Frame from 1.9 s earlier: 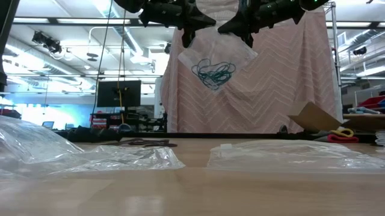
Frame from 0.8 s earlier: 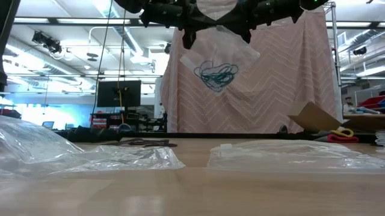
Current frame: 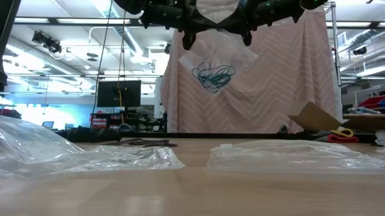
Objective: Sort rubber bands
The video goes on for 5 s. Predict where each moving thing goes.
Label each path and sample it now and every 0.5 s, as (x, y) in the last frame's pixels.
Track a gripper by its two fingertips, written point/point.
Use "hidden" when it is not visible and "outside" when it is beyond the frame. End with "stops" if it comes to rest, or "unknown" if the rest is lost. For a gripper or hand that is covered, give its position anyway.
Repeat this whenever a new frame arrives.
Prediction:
clear bag with teal bands: (217, 60) (212, 59) (208, 56) (204, 50) (200, 44) (197, 41) (195, 40) (195, 41) (195, 43) (201, 54) (212, 69)
robot's left gripper: (215, 25)/(215, 25) (215, 21)/(215, 21) (213, 18)/(213, 18) (208, 12)/(208, 12) (206, 7)/(206, 7) (202, 6)/(202, 6) (200, 6)/(200, 6) (199, 7)/(199, 7) (199, 10)/(199, 10) (200, 13)/(200, 12) (200, 13)/(200, 9)
robot's right gripper: (217, 29)/(217, 30) (218, 32)/(218, 32) (218, 34)/(218, 34) (218, 35)/(219, 35) (218, 35)/(219, 35) (219, 36)/(219, 36) (220, 38)/(220, 39) (221, 42)/(221, 42) (221, 40)/(221, 41) (224, 48)/(224, 48) (233, 61)/(234, 62)

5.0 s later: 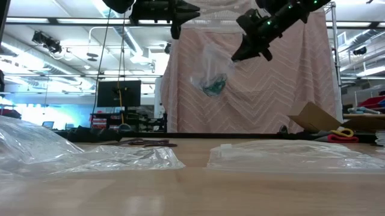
clear bag with teal bands: (212, 69) (233, 95) (242, 116) (256, 128) (266, 137) stops
empty clear zip bag: (292, 157) (292, 157) (292, 157) (292, 157) (292, 157) (292, 157) (292, 157) (292, 157) (291, 157) (284, 147) (256, 96)
robot's left gripper: (200, 13)/(200, 9) (201, 11)/(200, 6) (200, 18)/(200, 13) (201, 17)/(200, 12) (200, 20)/(199, 15) (188, 29)/(187, 23) outside outside outside outside outside
robot's right gripper: (233, 61)/(234, 62) (251, 78)/(252, 78) (262, 98)/(262, 98) (280, 111)/(281, 111) (269, 109)/(275, 110) (241, 82)/(242, 87) (283, 81)/(281, 90) (342, 112)/(336, 117) (318, 123)/(305, 128) (314, 161)/(313, 161) (273, 60)/(273, 60)

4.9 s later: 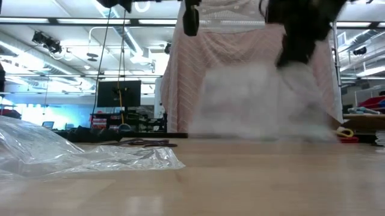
empty clear zip bag: (262, 103) (232, 65) (217, 57) (213, 48) (209, 48) (206, 45) (207, 44) (207, 44) (207, 46) (207, 46) (210, 47)
robot's left gripper: outside (211, 21)/(211, 17) (200, 36)/(200, 25) (201, 36)/(200, 24) (206, 31)/(206, 20) (204, 28)/(203, 20) (204, 30)/(203, 21) (203, 27)/(203, 23) (203, 25)/(202, 21) (203, 25)/(203, 25) (204, 29)/(204, 29)
robot's right gripper: (276, 68)/(276, 68) (256, 47)/(256, 47) (245, 38)/(245, 38) (241, 32)/(241, 32) (236, 33)/(236, 33) (233, 31)/(233, 31) (234, 29)/(234, 29) (234, 29)/(234, 29) (231, 27)/(231, 27) (232, 25)/(232, 25) (229, 18)/(229, 19)

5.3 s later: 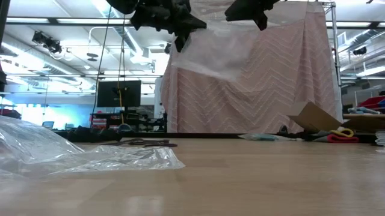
empty clear zip bag: (215, 50) (216, 53) (208, 51) (203, 44) (203, 39) (207, 41) (202, 46) (197, 43) (196, 42) (196, 47) (197, 52)
robot's left gripper: (206, 26)/(206, 26) (207, 23)/(207, 23) (209, 19)/(209, 19) (212, 26)/(212, 26) (209, 31)/(209, 31) (216, 29)/(216, 29) (223, 31)/(223, 31) (220, 31)/(220, 31) (220, 31)/(220, 31) (219, 33)/(219, 33) (211, 35)/(211, 35)
robot's right gripper: (225, 15)/(226, 19) (227, 25)/(227, 25) (215, 40)/(215, 40) (206, 23)/(205, 38) (212, 28)/(213, 46) (206, 25)/(207, 42) (201, 33)/(202, 51) (200, 30)/(200, 45) (199, 29)/(200, 44) (200, 30)/(200, 45) (201, 33)/(202, 48)

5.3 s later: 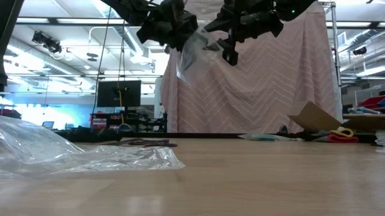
empty clear zip bag: (198, 55) (205, 59) (195, 63) (162, 57) (124, 40) (109, 23) (101, 16) (101, 14) stops
long brown band: (146, 143) (146, 143) (146, 143) (146, 143) (146, 143) (146, 143) (148, 143) (152, 142) (155, 142) stops
coiled brown band: (159, 143) (159, 143) (159, 143) (159, 143) (159, 143) (159, 143) (160, 143) (163, 143) (166, 143) stops
robot's left gripper: (206, 42)/(206, 42) (201, 37)/(201, 37) (194, 43)/(194, 43) (161, 33)/(161, 33) (124, 6)/(124, 6) outside outside outside outside stops
robot's right gripper: (202, 32)/(203, 47) (211, 17)/(211, 32) (225, 10)/(224, 24) (216, 49)/(216, 62) (181, 86)/(184, 96) (169, 111)/(172, 117) (143, 111)/(143, 112) (153, 133)/(153, 133) (217, 151)/(217, 151) (199, 93)/(199, 93) (170, 129)/(171, 130)

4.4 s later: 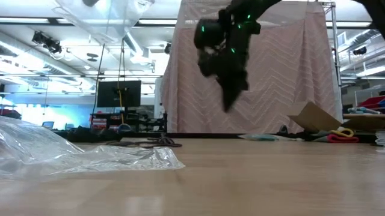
empty clear zip bag: (101, 10) (102, 12) (103, 13) (103, 14) (103, 15) (105, 16) (120, 27) (138, 46) (133, 42) (123, 36) (118, 34)
long brown band: (158, 142) (158, 142) (158, 142) (158, 142) (164, 141) (179, 141) (231, 114) (241, 89) (244, 112) (256, 143) (256, 143)
coiled brown band: (167, 143) (167, 143) (167, 143) (167, 143) (174, 143) (190, 142) (221, 143) stops
dark looped band: (138, 144) (138, 144) (138, 144) (138, 144) (142, 144) (152, 143) (164, 144) stops
robot's left gripper: outside outside outside outside outside outside outside (141, 15)/(141, 15) (138, 13)/(138, 13) (122, 2)/(122, 2) (119, 1)/(119, 1)
robot's right gripper: (224, 110)/(224, 110) (173, 121)/(174, 122) (162, 130)/(163, 132) (158, 128)/(165, 134) (152, 144)/(161, 148) (197, 154)/(197, 153) (233, 95)/(234, 95) (236, 73)/(236, 73) (216, 60)/(219, 66) (202, 99)/(206, 104) (187, 140)/(191, 143)

